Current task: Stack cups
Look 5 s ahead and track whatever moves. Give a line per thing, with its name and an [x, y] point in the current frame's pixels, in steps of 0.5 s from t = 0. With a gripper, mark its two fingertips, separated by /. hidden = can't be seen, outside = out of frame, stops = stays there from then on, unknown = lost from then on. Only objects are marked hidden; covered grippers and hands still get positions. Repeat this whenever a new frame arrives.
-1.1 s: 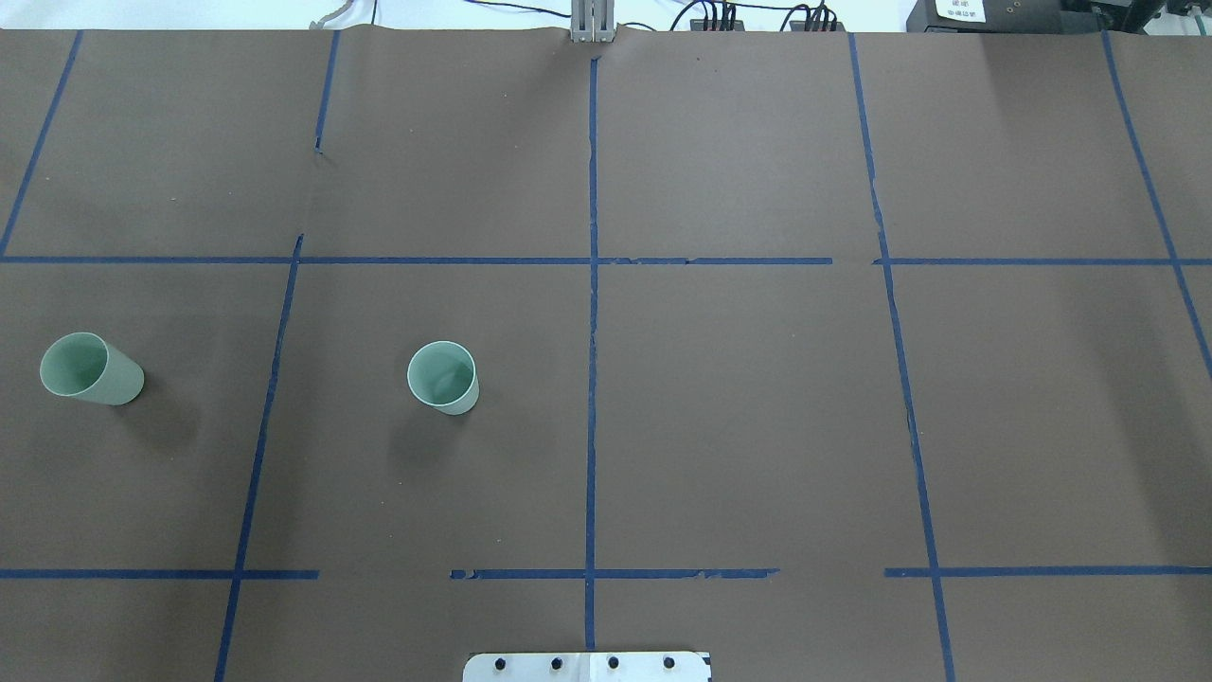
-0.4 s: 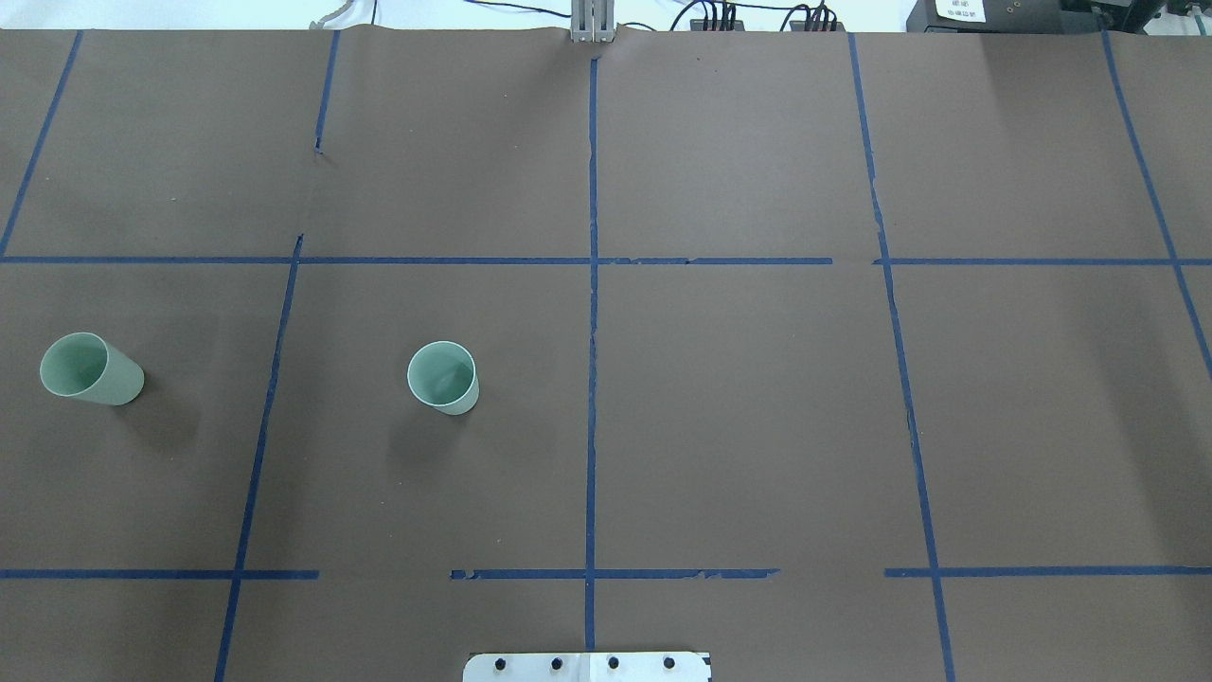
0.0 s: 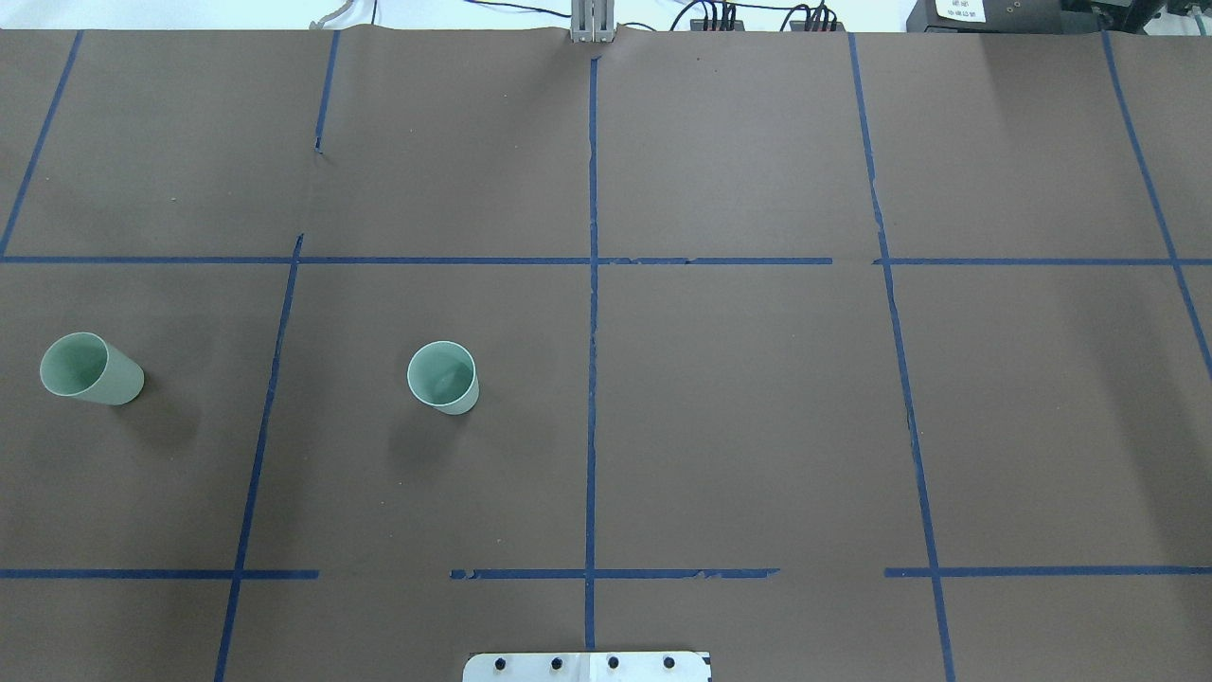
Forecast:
light green cup: [91, 369] [91, 369] [91, 369] [91, 369] [95, 366] [101, 353] [194, 297] [307, 299] [401, 332] [420, 352] [429, 358]
black gripper: outside outside outside [81, 360]/[15, 373] [66, 364]/[53, 372] [67, 351]/[56, 359] [161, 299]/[150, 310] [277, 304]/[266, 315] [374, 338]/[363, 349] [393, 357]/[382, 367] [376, 347]/[351, 360]

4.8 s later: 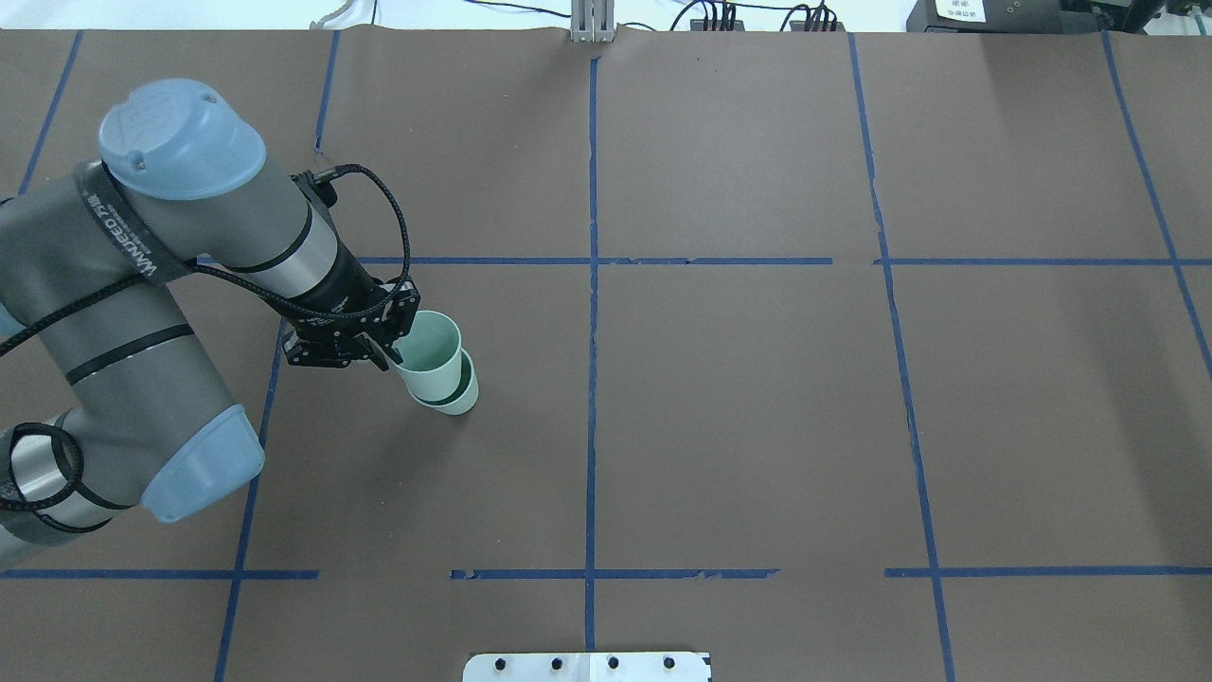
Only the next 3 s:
black gripper: [401, 356]/[386, 369] [319, 327]/[272, 338] [236, 297]/[158, 306] [108, 277]/[9, 277] outside outside outside

